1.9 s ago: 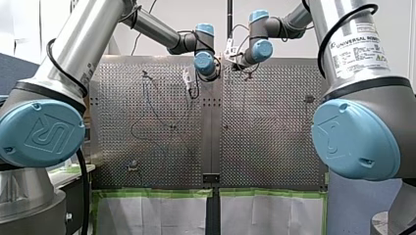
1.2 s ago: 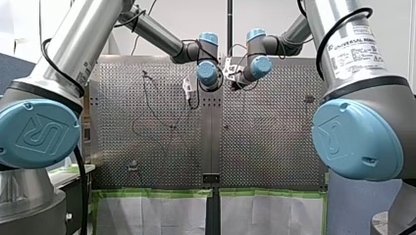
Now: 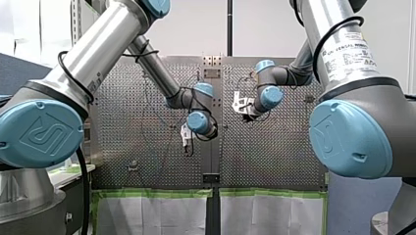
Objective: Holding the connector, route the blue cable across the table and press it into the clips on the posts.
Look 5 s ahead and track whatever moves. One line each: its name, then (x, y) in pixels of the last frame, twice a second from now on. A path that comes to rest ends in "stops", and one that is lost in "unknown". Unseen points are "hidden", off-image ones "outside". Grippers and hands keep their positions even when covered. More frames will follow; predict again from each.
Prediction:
robot's left gripper: (215, 131) (220, 123) (222, 129) (219, 130) (216, 129) (217, 133) (220, 126) (226, 126) (242, 123) (248, 120) (246, 127)
robot's right gripper: (246, 117) (248, 123) (251, 125) (255, 125) (259, 124) (259, 122) (259, 122) (260, 122) (264, 122) (269, 124) (268, 123)

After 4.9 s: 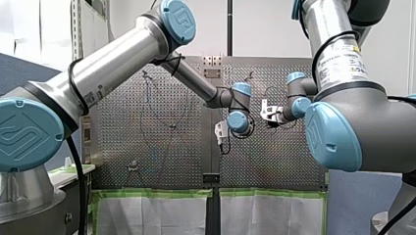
blue cable with connector: (181, 118) (181, 118) (181, 118) (181, 118) (181, 118) (181, 116) (182, 113) (183, 110) stops
robot's left gripper: (246, 128) (246, 123) (245, 132) (247, 132) (246, 128) (244, 115) (246, 95) (248, 88) (241, 85) (238, 81) (235, 83)
robot's right gripper: (269, 123) (267, 123) (266, 123) (266, 122) (265, 122) (263, 110) (268, 90) (268, 69) (267, 66) (267, 70) (270, 70)

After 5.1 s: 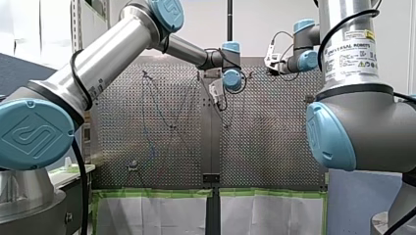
robot's left gripper: (237, 83) (240, 86) (242, 83) (249, 77) (241, 64) (233, 56) (229, 66) (223, 82) (225, 112) (222, 137) (204, 134)

